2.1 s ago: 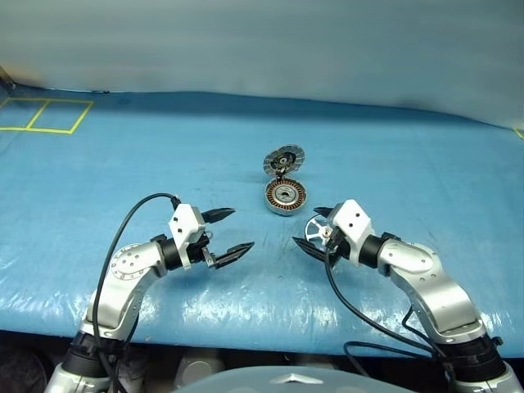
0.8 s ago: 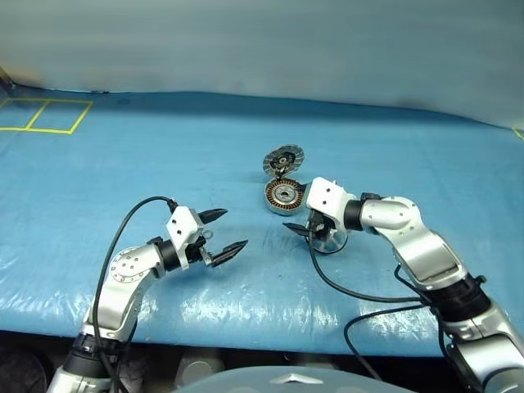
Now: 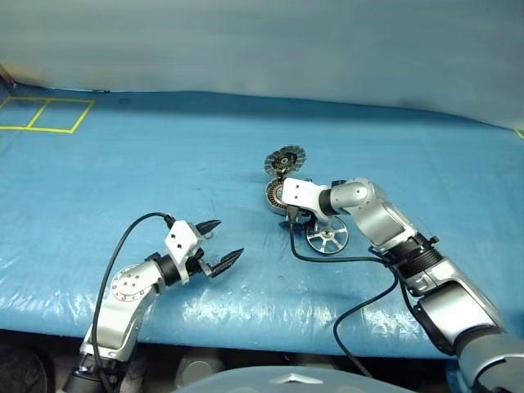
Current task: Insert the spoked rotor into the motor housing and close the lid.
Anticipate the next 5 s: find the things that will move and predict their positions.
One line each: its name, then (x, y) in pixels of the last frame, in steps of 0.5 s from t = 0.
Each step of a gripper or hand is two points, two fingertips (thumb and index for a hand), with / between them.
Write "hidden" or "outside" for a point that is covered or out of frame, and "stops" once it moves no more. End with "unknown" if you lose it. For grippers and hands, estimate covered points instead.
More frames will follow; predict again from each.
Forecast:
round motor housing with copper coils: (286, 197) (280, 216) (274, 239) (274, 243) stops
round silver motor lid: (284, 160) (279, 180) (272, 205) stops
small metal ring: (208, 234) (208, 234) (208, 234) (208, 234) (208, 234) (208, 234) (208, 234) (213, 219) (222, 213) (232, 269) (233, 269)
left gripper: (221, 221)/(244, 249) (225, 221)/(247, 250) (229, 222)/(250, 251) (231, 221)/(252, 252) (229, 220)/(251, 250) (219, 218)/(242, 244) (203, 224)/(226, 245) (197, 225)/(222, 245) (197, 224)/(221, 245) (199, 224)/(223, 246) (210, 230)/(231, 256)
right gripper: (287, 185)/(278, 224) (279, 198)/(275, 241) (271, 217)/(269, 268) (280, 220)/(274, 267) (301, 224)/(286, 253) (312, 231)/(293, 254) stops
human hand: outside outside outside outside outside (447, 295)/(448, 310) (273, 210)/(267, 218) (225, 203)/(217, 207) (224, 214)/(219, 212) (273, 261)/(264, 258) (438, 241)/(425, 233)

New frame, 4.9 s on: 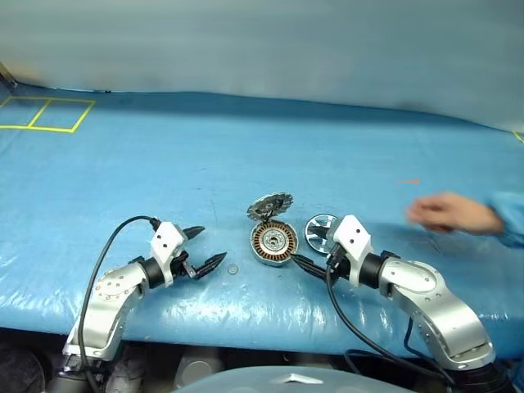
small metal ring: (233, 269) (233, 269) (233, 269) (233, 269) (235, 264) (232, 255) (236, 230) (259, 238) (275, 239) (278, 234) (279, 238)
left gripper: (205, 228)/(227, 252) (229, 242)/(248, 272) (237, 246)/(254, 278) (237, 246)/(254, 278) (240, 256)/(245, 265) (237, 249)/(243, 257) (241, 223)/(246, 233) (264, 231)/(268, 242) (279, 232)/(282, 243) (283, 227)/(285, 239) (285, 231)/(288, 242)
right gripper: (308, 228)/(290, 255) (309, 235)/(291, 261) (302, 249)/(287, 278) (291, 264)/(278, 298) (295, 261)/(282, 293) (293, 257)/(280, 289) (299, 254)/(285, 284) (304, 244)/(287, 272) (303, 242)/(284, 269) (302, 246)/(283, 273) (303, 247)/(284, 274)
human hand: (425, 226)/(408, 216) (492, 300)/(492, 302) (517, 329)/(522, 335) outside outside outside outside outside outside outside outside

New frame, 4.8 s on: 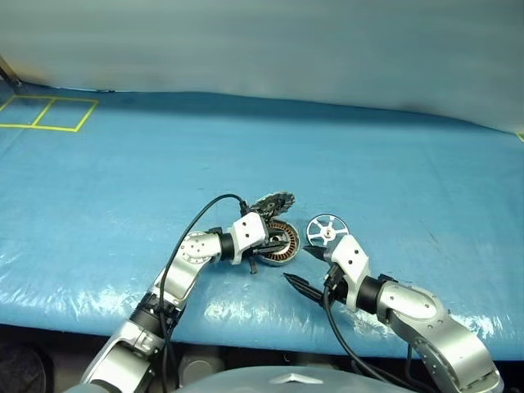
left gripper: (284, 232)/(287, 243) (286, 230)/(290, 241) (280, 221)/(288, 243) (266, 218)/(276, 244) (248, 228)/(259, 254) (240, 235)/(251, 260) (236, 239)/(247, 263) (235, 241)/(245, 264) (240, 237)/(251, 262) (249, 231)/(260, 257) (249, 232)/(259, 257)
right gripper: (302, 247)/(283, 273) (304, 248)/(284, 274) (307, 247)/(286, 273) (304, 236)/(284, 263) (285, 231)/(277, 242) (274, 232)/(271, 236) (273, 233)/(270, 236) (272, 225)/(269, 229) (291, 220)/(287, 234) (325, 218)/(319, 249) (324, 212)/(323, 246)

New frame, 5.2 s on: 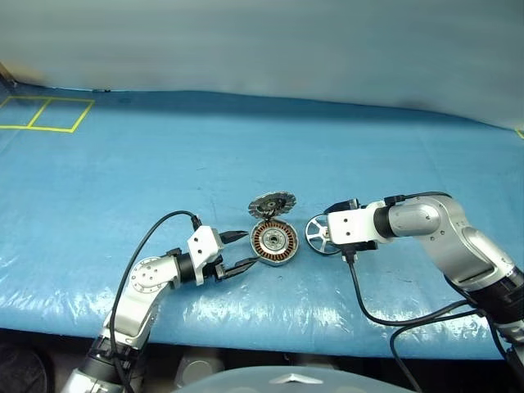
silver spoked rotor: (326, 234) (328, 237) (321, 234) (313, 231) (298, 233) (288, 230) (282, 233) (283, 234) (276, 237) stops
left gripper: (249, 233)/(260, 258) (246, 234)/(258, 259) (245, 232)/(257, 256) (243, 230)/(256, 254) (247, 232)/(258, 257) (251, 233)/(262, 259) (251, 236)/(262, 261) (246, 240)/(257, 264) (245, 241)/(256, 266) (244, 243)/(254, 268) (238, 239)/(249, 263)
right gripper: (324, 212)/(325, 248) (326, 219)/(329, 251) (321, 219)/(322, 247) (315, 220)/(314, 244) (303, 224)/(299, 246) (293, 222)/(289, 244) (289, 222)/(287, 245) (289, 222)/(288, 247) (282, 222)/(278, 241) (273, 224)/(270, 228) (272, 226)/(269, 229)

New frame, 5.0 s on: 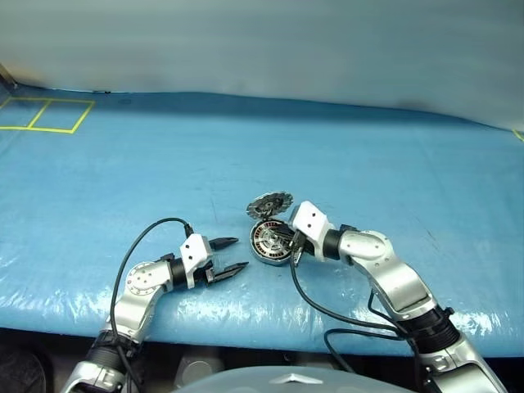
round silver motor lid: (270, 205) (270, 205) (271, 206) (273, 214) (274, 227) (274, 237) (275, 237) (273, 238) (269, 235) stops
left gripper: (238, 239)/(249, 263) (225, 204)/(240, 223) (250, 176)/(255, 181) (283, 200)/(285, 204) (280, 222)/(283, 226) (265, 239)/(269, 243) (242, 248)/(244, 251) (241, 247)/(243, 251) (244, 245)/(246, 248) (246, 242)/(249, 246) (242, 233)/(245, 237)
right gripper: (272, 226)/(269, 229) (269, 221)/(266, 225) (281, 244)/(278, 248) (283, 243)/(279, 247) (283, 233)/(280, 237) (286, 219)/(278, 231) (283, 216)/(265, 246) (278, 221)/(264, 246) (274, 219)/(258, 242) (271, 217)/(254, 238) (271, 218)/(254, 239)

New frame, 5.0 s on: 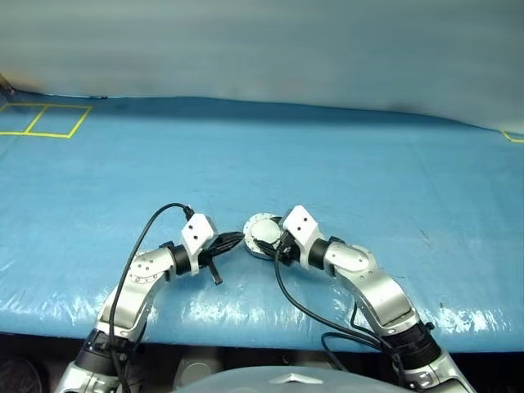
round motor housing with copper coils: (267, 238) (269, 240) (269, 240) (268, 240) (267, 240) (265, 239) (264, 237) (261, 236) (261, 227) (247, 204) (241, 209)
round silver motor lid: (266, 234) (269, 235) (269, 235) (268, 235) (266, 236) (264, 234) (263, 233) (260, 232) (260, 221) (246, 201) (240, 205)
left gripper: (242, 233)/(245, 237) (251, 229)/(253, 233) (250, 229)/(252, 233) (249, 229)/(251, 233) (249, 230)/(251, 233) (246, 228)/(248, 232) (246, 227)/(247, 230) (242, 228)/(244, 232) (225, 215)/(228, 219) (223, 223)/(231, 225) (225, 215)/(242, 212)
right gripper: (271, 218)/(254, 239) (273, 219)/(255, 241) (288, 203)/(266, 223) (301, 225)/(295, 212) (281, 244)/(274, 225) (279, 238)/(274, 222) (278, 236)/(273, 221) (276, 231)/(272, 216) (277, 222)/(275, 207) (267, 203)/(263, 184) (260, 207)/(255, 188)

